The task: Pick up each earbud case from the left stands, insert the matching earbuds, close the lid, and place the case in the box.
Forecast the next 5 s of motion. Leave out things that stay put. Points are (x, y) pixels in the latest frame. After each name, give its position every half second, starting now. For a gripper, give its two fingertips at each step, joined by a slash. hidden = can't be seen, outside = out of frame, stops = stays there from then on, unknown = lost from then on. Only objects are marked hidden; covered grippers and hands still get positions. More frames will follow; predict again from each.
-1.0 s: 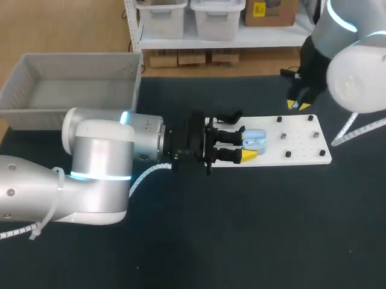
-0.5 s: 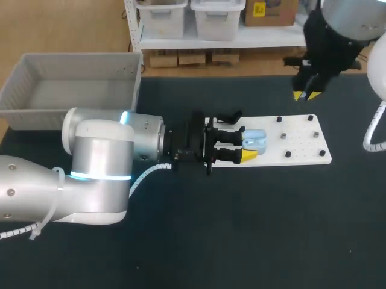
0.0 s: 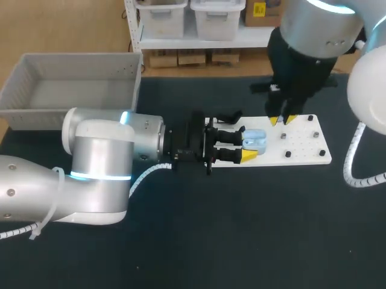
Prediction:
light blue earbud: (280, 119) (274, 126) (267, 132) (259, 138) (256, 140) stops
robot's right gripper: (276, 122)/(284, 121) (270, 129)/(278, 129) (265, 133)/(274, 132) (255, 138)/(262, 136) (251, 140)/(258, 138) (250, 143)/(257, 141) (250, 141)/(257, 139) (250, 141)/(257, 139) (249, 142)/(256, 140) (248, 144)/(255, 142) (238, 136)/(270, 127)

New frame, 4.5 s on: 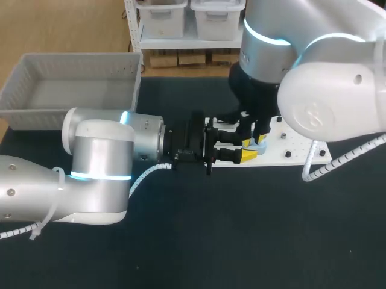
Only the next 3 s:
light blue earbud case: (254, 142) (254, 142) (254, 142) (255, 142) (255, 144) (253, 144) (216, 123)
robot's left gripper: (256, 143)/(256, 152) (256, 143)/(256, 152) (256, 143)/(256, 152) (256, 143)/(256, 152) (256, 143)/(256, 152) (255, 142)/(255, 150) (216, 121)/(217, 130)
robot's right gripper: (248, 144)/(255, 142) (238, 136)/(270, 127) (257, 108)/(298, 109) (263, 120)/(303, 123) (258, 134)/(299, 135) (258, 109)/(300, 111) (277, 108)/(321, 109)

